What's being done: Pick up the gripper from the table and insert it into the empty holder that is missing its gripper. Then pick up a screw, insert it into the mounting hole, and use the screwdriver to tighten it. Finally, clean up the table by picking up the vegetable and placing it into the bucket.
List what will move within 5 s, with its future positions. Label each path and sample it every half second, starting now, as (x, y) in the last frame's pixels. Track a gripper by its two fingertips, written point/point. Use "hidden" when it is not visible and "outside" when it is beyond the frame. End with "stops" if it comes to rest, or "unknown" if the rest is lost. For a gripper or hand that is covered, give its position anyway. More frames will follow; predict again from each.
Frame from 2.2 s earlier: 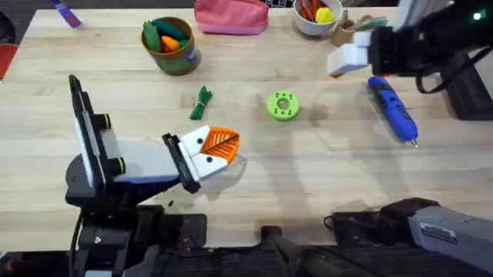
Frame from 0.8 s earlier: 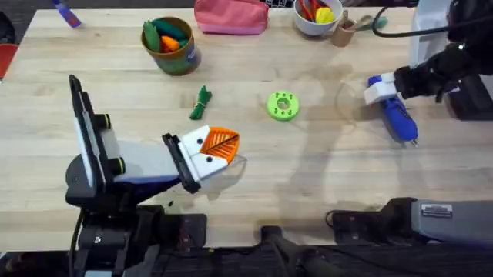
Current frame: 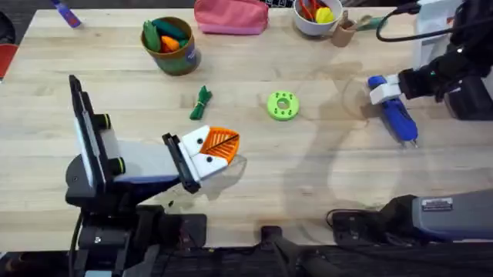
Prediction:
blue electric screwdriver: (393, 109) (392, 108) (389, 106) (380, 74) (367, 24) (344, 0) (264, 12) (208, 27) (185, 45) (179, 52) (172, 56)
right gripper: (374, 104)/(404, 95) (373, 99)/(397, 94) (372, 95)/(393, 91) outside outside outside outside (190, 0)/(200, 0) (156, 11)/(170, 0) (156, 39)/(170, 16) (150, 50)/(163, 22)

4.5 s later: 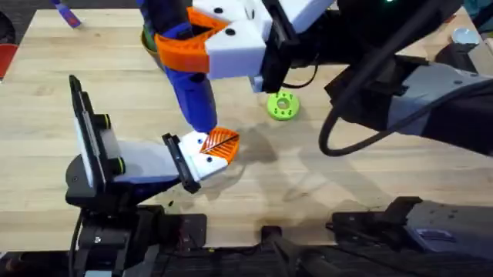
blue electric screwdriver: (179, 52) (172, 56) (164, 61) (160, 65) (153, 74) (153, 76) (158, 75) (158, 76) stops
right gripper: (156, 39)/(170, 16) (150, 50)/(163, 22) (146, 66)/(158, 29) (145, 76)/(157, 34) (138, 87)/(151, 43) (138, 89)/(150, 46) (144, 87)/(155, 44) (144, 88)/(155, 45) (143, 90)/(153, 46) stops

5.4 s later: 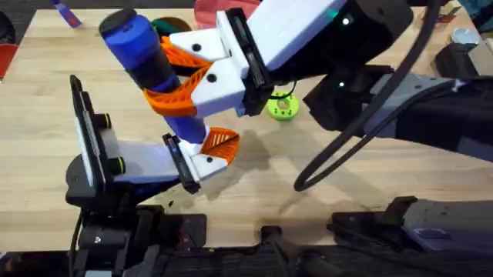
blue electric screwdriver: (157, 79) (148, 45) (139, 11) (159, 11) (245, 23) (335, 47) (361, 65) (361, 75) (362, 86) stops
small black screw: hidden hidden (199, 139) (199, 139) (199, 139) (199, 139) (196, 135) (193, 127) (189, 119) (174, 111) (124, 95)
left gripper: (238, 134)/(240, 137) (238, 134)/(240, 137) (238, 133)/(240, 136) (238, 133)/(240, 136) (238, 133)/(240, 136) (238, 133)/(240, 136) (236, 129)/(242, 141) (232, 123)/(246, 148) (228, 116)/(250, 155) (212, 103)/(242, 136) (167, 94)/(212, 109)
right gripper: (144, 92)/(154, 47) outside outside outside (277, 4)/(300, 0) (313, 38)/(334, 26) (336, 66)/(356, 50) (335, 77)/(354, 60) (333, 87)/(353, 70) (315, 35)/(349, 23) (312, 18)/(356, 18)

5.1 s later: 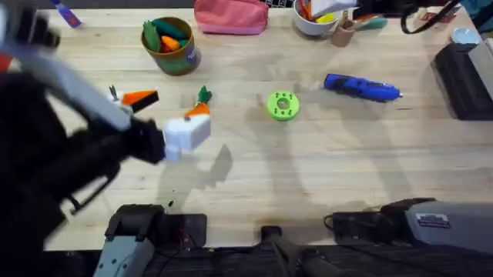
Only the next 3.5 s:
green toy vegetable bundle: (201, 103) (201, 103) (201, 103) (198, 102) (180, 74) (153, 28) (156, 32) (160, 36)
small black screw: (113, 92) hidden hidden hidden hidden (183, 87) stops
left gripper: (157, 93)/(206, 104) (153, 86)/(202, 92) (170, 96)/(206, 105) (183, 101)/(204, 110) (175, 73)/(187, 78) (148, 25)/(161, 30) (151, 26)/(164, 29) (139, 29)/(181, 33)
right gripper: (313, 17)/(358, 19) (324, 46)/(364, 52) stops

